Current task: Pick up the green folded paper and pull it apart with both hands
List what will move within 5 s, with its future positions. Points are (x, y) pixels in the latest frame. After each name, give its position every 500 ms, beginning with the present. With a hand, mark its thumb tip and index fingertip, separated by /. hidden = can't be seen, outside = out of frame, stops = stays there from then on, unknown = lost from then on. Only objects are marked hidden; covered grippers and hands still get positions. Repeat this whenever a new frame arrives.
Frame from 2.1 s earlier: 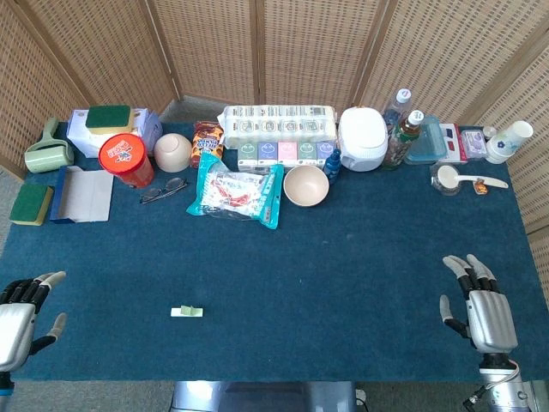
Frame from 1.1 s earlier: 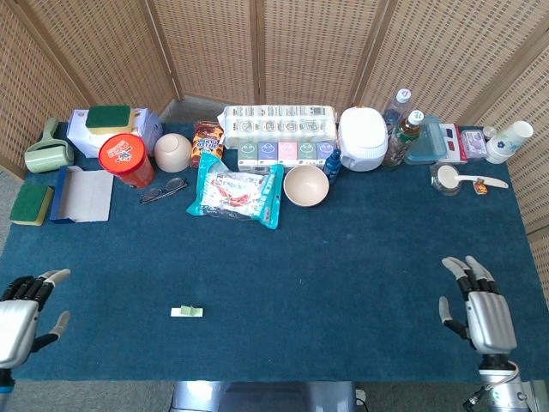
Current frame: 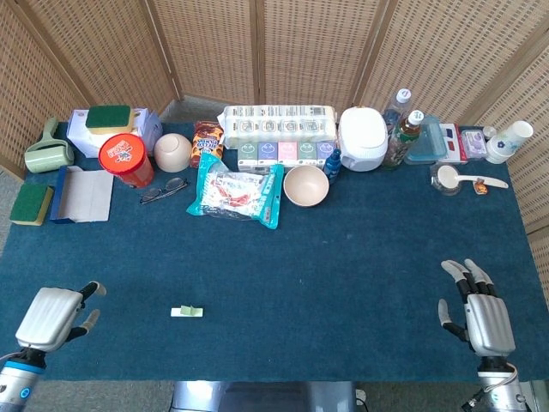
pale green folded paper strip: (187, 312) (187, 312) (187, 312) (187, 312) (187, 312) (187, 312) (187, 312) (185, 314) (184, 309) (173, 280) (192, 267)
short pale green paper slip: (190, 312) (190, 312) (190, 312) (190, 312) (190, 312) (190, 312) (190, 312) (189, 314) (187, 309) (177, 280) (196, 267)
left robot hand: (97, 311)/(104, 293) (124, 312)/(126, 296) (148, 314)/(151, 299) (165, 317)/(169, 304) (172, 318)/(177, 306) (176, 318)/(180, 306) (177, 318)/(180, 306) (176, 318)/(178, 310) (173, 312)/(176, 304) (162, 283)/(165, 274) (182, 267)/(186, 259)
right robot hand: (442, 300)/(443, 264) (443, 300)/(444, 263) (446, 301)/(448, 264) (448, 302)/(451, 265) (451, 303)/(453, 265) (453, 305)/(457, 266) (454, 305)/(458, 267) (456, 306)/(460, 268) (456, 306)/(460, 267) (439, 300)/(443, 261) (413, 296)/(413, 257)

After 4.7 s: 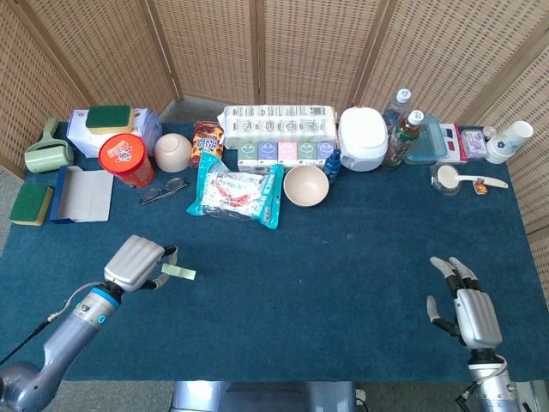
pale green folded paper strip: (178, 271) (202, 264) (225, 257) (239, 254) (246, 257) (254, 265) (258, 266) (261, 270) (263, 272) stops
short pale green paper slip: (182, 272) (205, 264) (228, 259) (242, 257) (249, 260) (256, 268) (261, 269) (263, 272) (266, 275) stops
left robot hand: (167, 274)/(171, 265) (191, 262)/(196, 255) (215, 253)/(220, 247) (229, 250)/(235, 244) (236, 252)/(242, 246) (244, 259)/(250, 254) (249, 260)/(255, 255) (251, 264)/(257, 258) (254, 266)/(260, 261) stops
right robot hand: (431, 298)/(431, 259) (401, 294)/(401, 256) (368, 290)/(360, 267) (341, 282)/(337, 249) (327, 277)/(323, 257) (313, 280)/(310, 247) (307, 283)/(301, 261) (294, 289)/(287, 263) (286, 290)/(277, 264) (280, 293)/(271, 266) (280, 293)/(271, 266)

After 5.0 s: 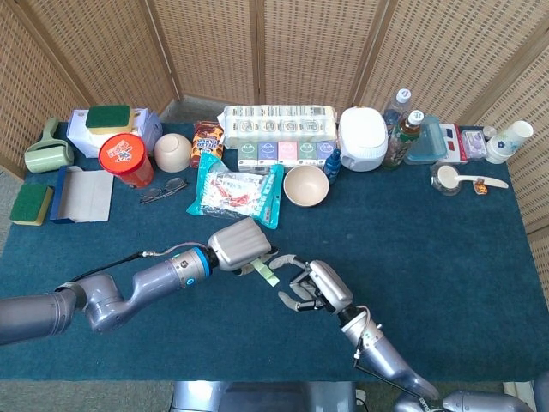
right robot hand: (280, 293)/(271, 266) (274, 294)/(265, 267) (281, 291)/(272, 264) (278, 292)/(268, 266) (276, 294)/(267, 268) (276, 294)/(268, 272) (276, 293)/(268, 272) (274, 294)/(266, 272) (273, 294)/(265, 273) (274, 294)/(267, 277) (274, 293)/(270, 281)

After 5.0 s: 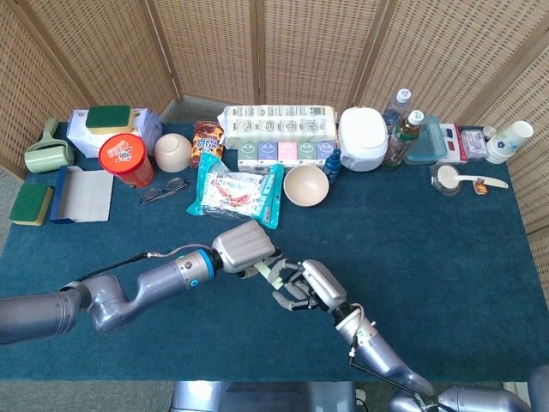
pale green folded paper strip: (269, 275) (269, 276) (268, 276) (267, 277) (261, 276) (251, 277) (249, 261) (250, 250) stops
short pale green paper slip: (275, 282) (277, 283) (279, 284) (280, 284) (279, 283) (284, 283) (299, 282) stops
left robot hand: (259, 269)/(265, 263) (260, 270)/(266, 264) (260, 270)/(266, 264) (259, 271)/(265, 265) (252, 272)/(258, 266) (243, 268)/(249, 263) (226, 260)/(231, 255) (205, 252)/(212, 245) (162, 251)/(173, 233) (100, 268)/(108, 239) (61, 283)/(63, 250)
right robot hand: (274, 293)/(270, 281) (274, 290)/(274, 283) (274, 289)/(275, 286) (274, 289)/(276, 286) (276, 289)/(279, 285) (280, 287)/(284, 284) (294, 285)/(298, 281) (310, 284)/(310, 253) (338, 278)/(334, 238) (381, 276)/(378, 240) (409, 277)/(408, 239)

